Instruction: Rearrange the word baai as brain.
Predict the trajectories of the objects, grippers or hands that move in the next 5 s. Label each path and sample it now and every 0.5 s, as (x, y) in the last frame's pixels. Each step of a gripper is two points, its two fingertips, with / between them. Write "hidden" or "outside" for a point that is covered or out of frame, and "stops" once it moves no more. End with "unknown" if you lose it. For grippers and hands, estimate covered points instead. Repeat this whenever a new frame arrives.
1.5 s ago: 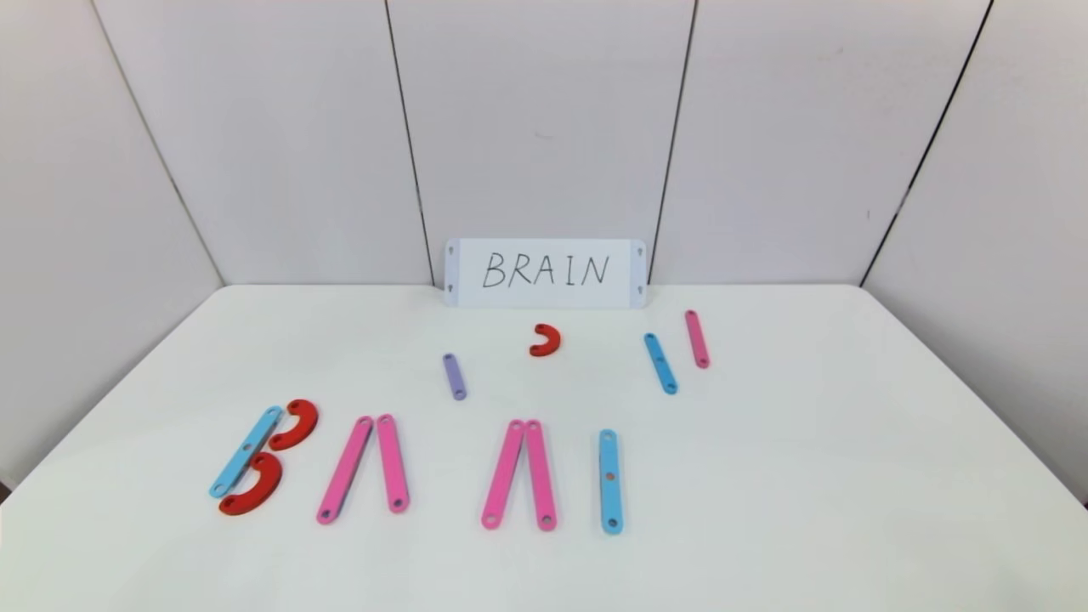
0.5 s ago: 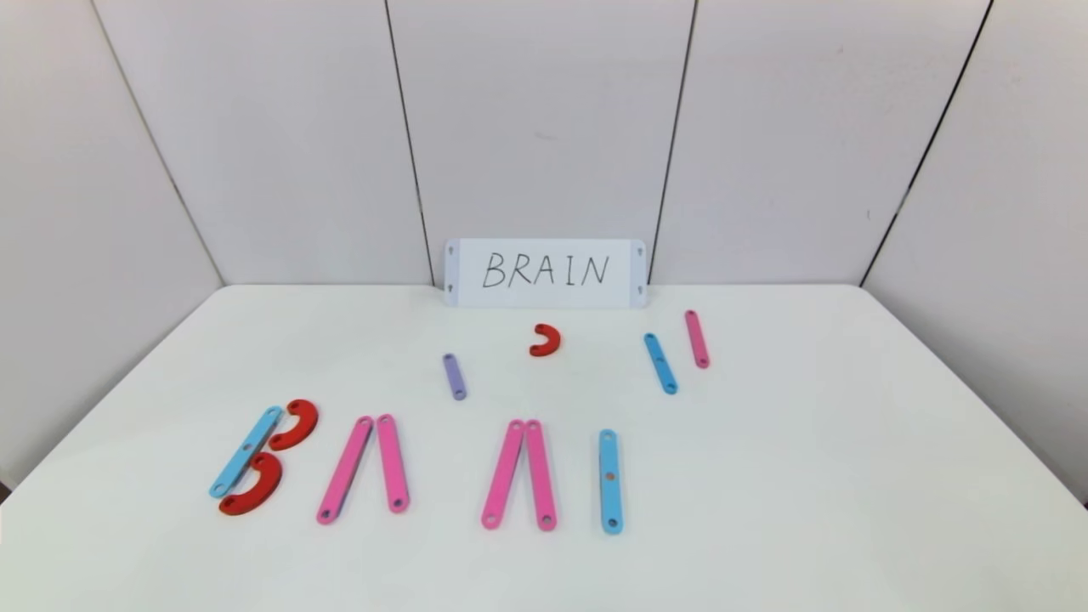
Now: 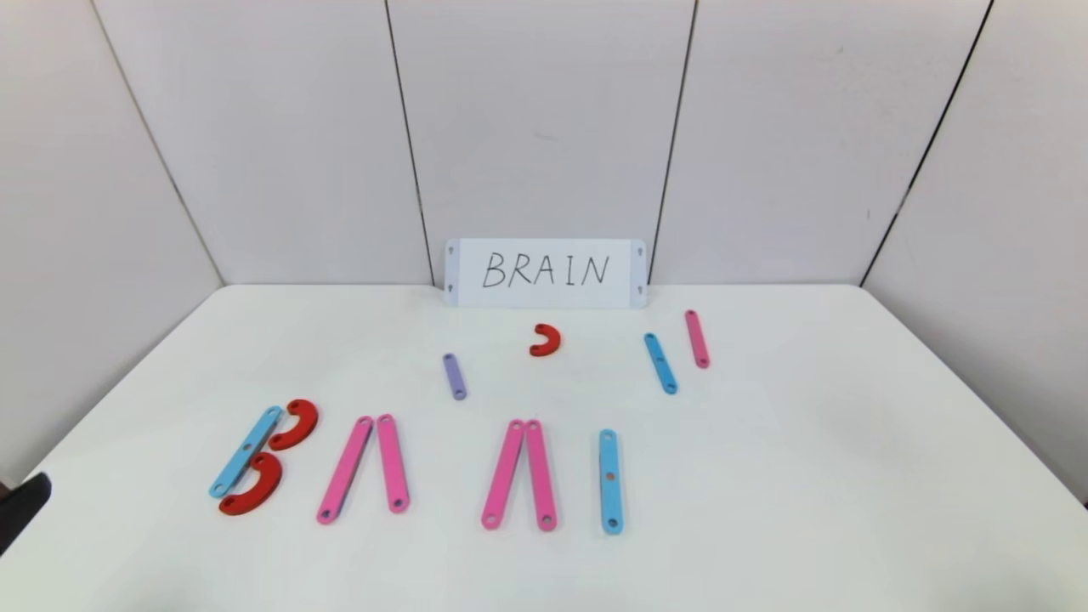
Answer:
long pink stick: (345, 469) (345, 469) (345, 469) (345, 469) (345, 469) (345, 469) (345, 469) (341, 469) (334, 468) (336, 430) (334, 358)
robot's left gripper: outside/(50, 465) (59, 304)/(172, 319) (204, 364)/(288, 383) (253, 421)/(331, 446) (283, 440)/(358, 464) (283, 454)/(358, 474) (293, 453)/(368, 468) (309, 459)/(358, 469) (328, 464)/(339, 466) (333, 425)/(344, 426) (328, 351)/(339, 352)
robot's right gripper: outside (1038, 262)/outside (850, 275)/(923, 268) (813, 314)/(881, 307) (804, 325)/(872, 317) (802, 328)/(869, 320) (802, 331)/(869, 322) stops

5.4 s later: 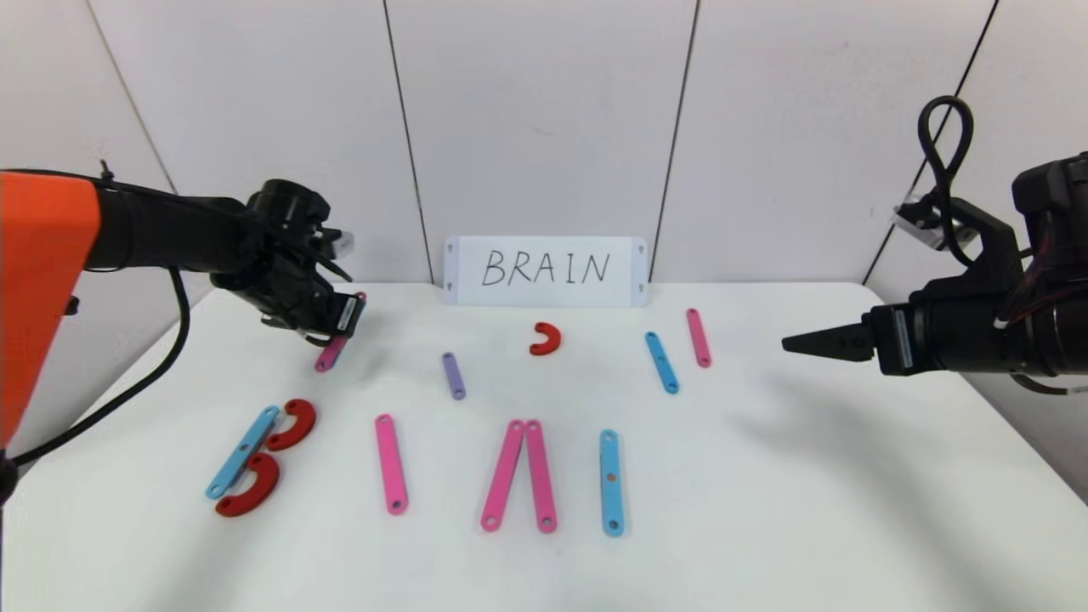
robot's left gripper: (339, 330)/(349, 331) (350, 339)/(359, 341) (353, 345)/(361, 346) (345, 342)/(368, 344) (329, 337)/(385, 344) (326, 334)/(385, 339) (295, 358)/(371, 350) (294, 404)/(381, 386) (324, 443)/(412, 423) (336, 456)/(420, 435) (352, 462)/(408, 449)

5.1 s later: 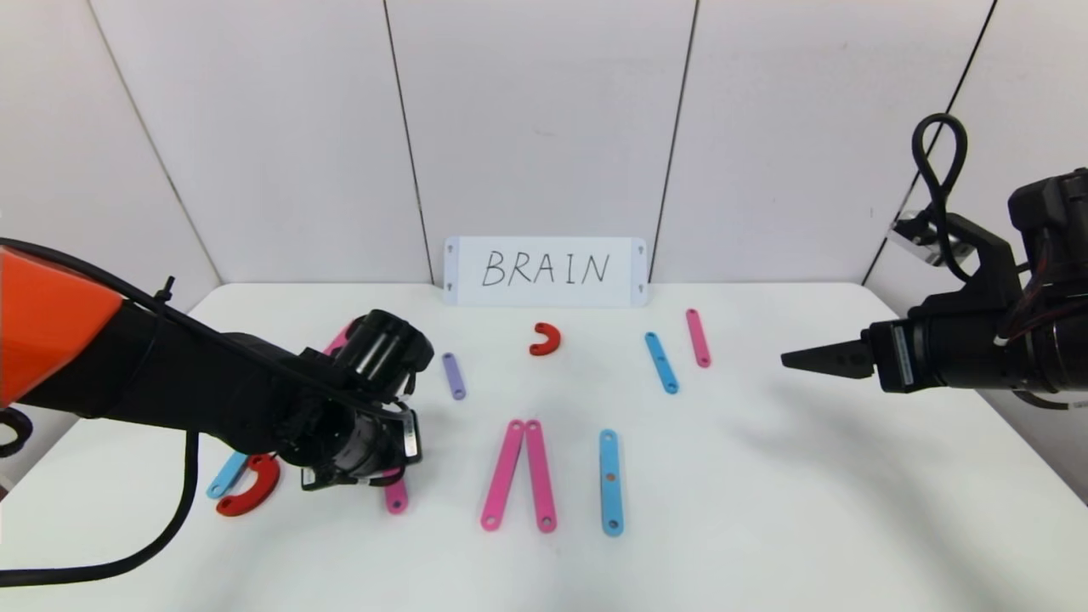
long pink stick: (393, 462) (386, 465) (397, 416) (424, 351) (492, 321) (546, 330) (578, 340) (581, 351) (584, 363) (587, 372) (587, 372)
robot's left gripper: (357, 461)/(403, 450) (374, 458)/(386, 455) (381, 424)/(394, 421) (415, 334)/(426, 333) (496, 316)/(506, 317) (546, 324)/(555, 325) (577, 335)/(585, 337) (582, 352)/(590, 354) (574, 352)/(601, 360) (559, 335)/(615, 350) (500, 309)/(560, 319)

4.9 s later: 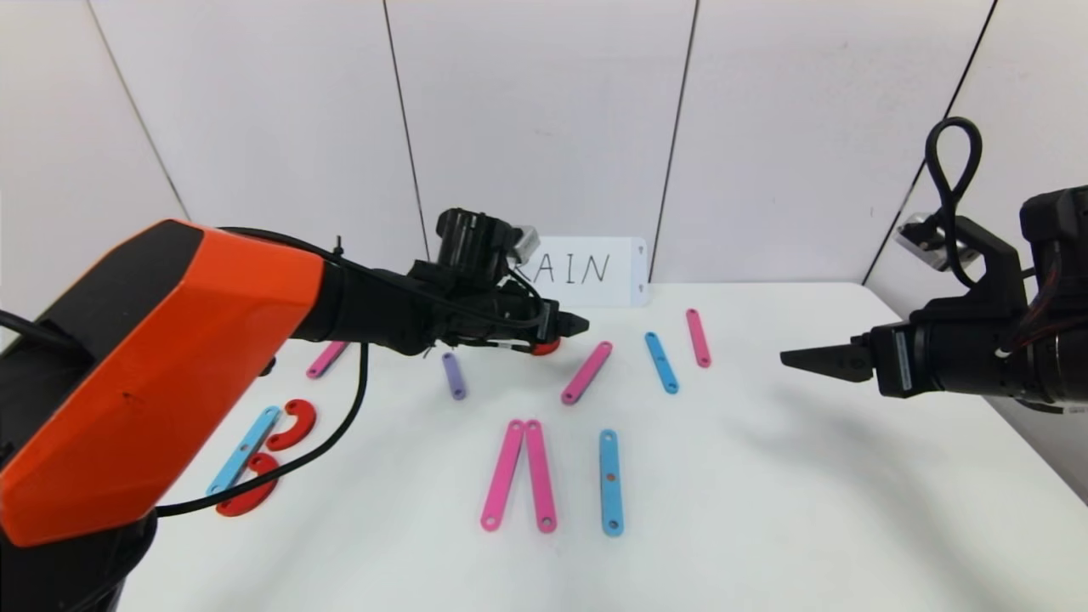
long pink stick: (335, 347) (335, 347) (335, 347) (335, 347) (335, 347) (335, 347) (334, 347) (334, 360) (334, 387) (335, 416) (336, 445)
robot's left gripper: (522, 313)/(580, 324) (434, 297)/(497, 311) (310, 306)/(380, 314) (274, 326)/(341, 327) (291, 340)/(350, 337) (307, 344)/(358, 342) (330, 344)/(341, 344) (334, 356)/(343, 356) (324, 387)/(335, 386) (337, 410)/(348, 409) (333, 440)/(345, 440)
robot's right gripper: (795, 353)/(860, 342) (789, 350)/(855, 338) (783, 358)/(848, 346) (781, 361)/(845, 349) (778, 364)/(842, 352) (778, 366)/(842, 353) (778, 366)/(842, 353) (778, 366)/(842, 353) (776, 367)/(840, 354) stops

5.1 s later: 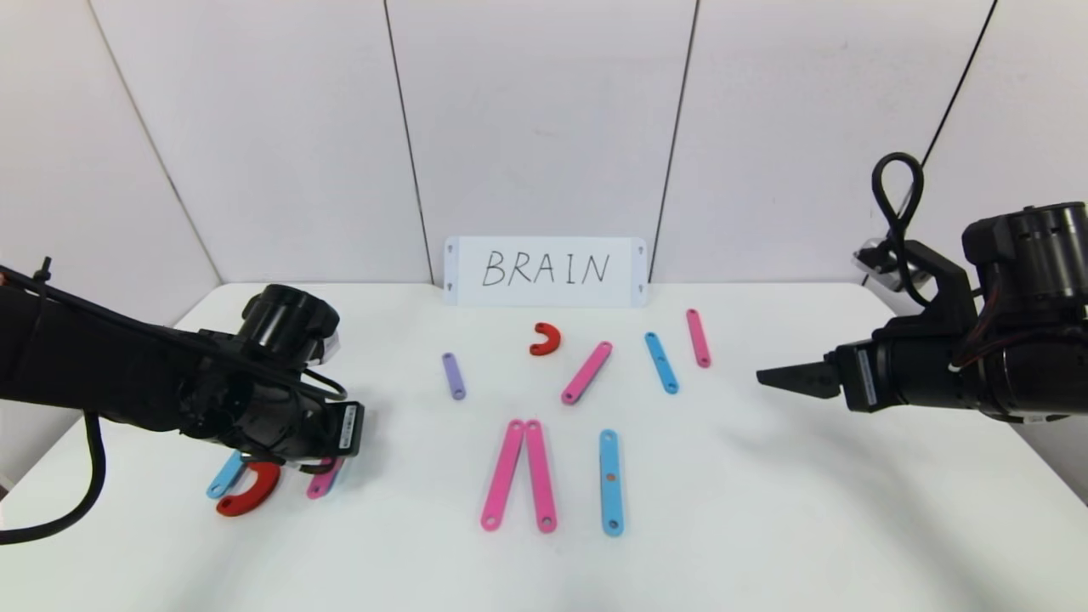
robot's left gripper: (334, 445)/(346, 444) (339, 457)/(353, 457) (317, 456)/(379, 455) (323, 408)/(400, 405) (384, 321)/(453, 321) (462, 313)/(525, 318) (497, 324)/(558, 333) (509, 328)/(569, 337) (505, 328)/(564, 337) (527, 337)/(551, 341) (535, 340)/(543, 341)

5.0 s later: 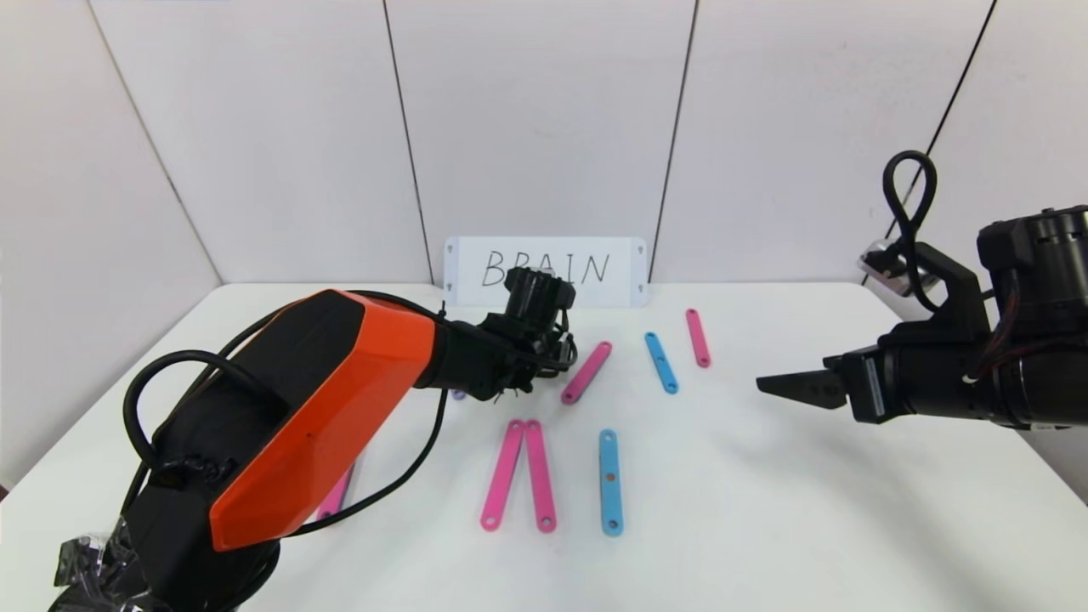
robot's left gripper: (535, 340)/(543, 341) (533, 339)/(541, 340) (528, 323)/(537, 325) (498, 330)/(508, 331) (439, 370)/(448, 372) (396, 401)/(406, 402) (391, 411)/(401, 412) (378, 416)/(416, 420) (367, 395)/(442, 403) (399, 367)/(470, 366) (409, 368)/(475, 360)

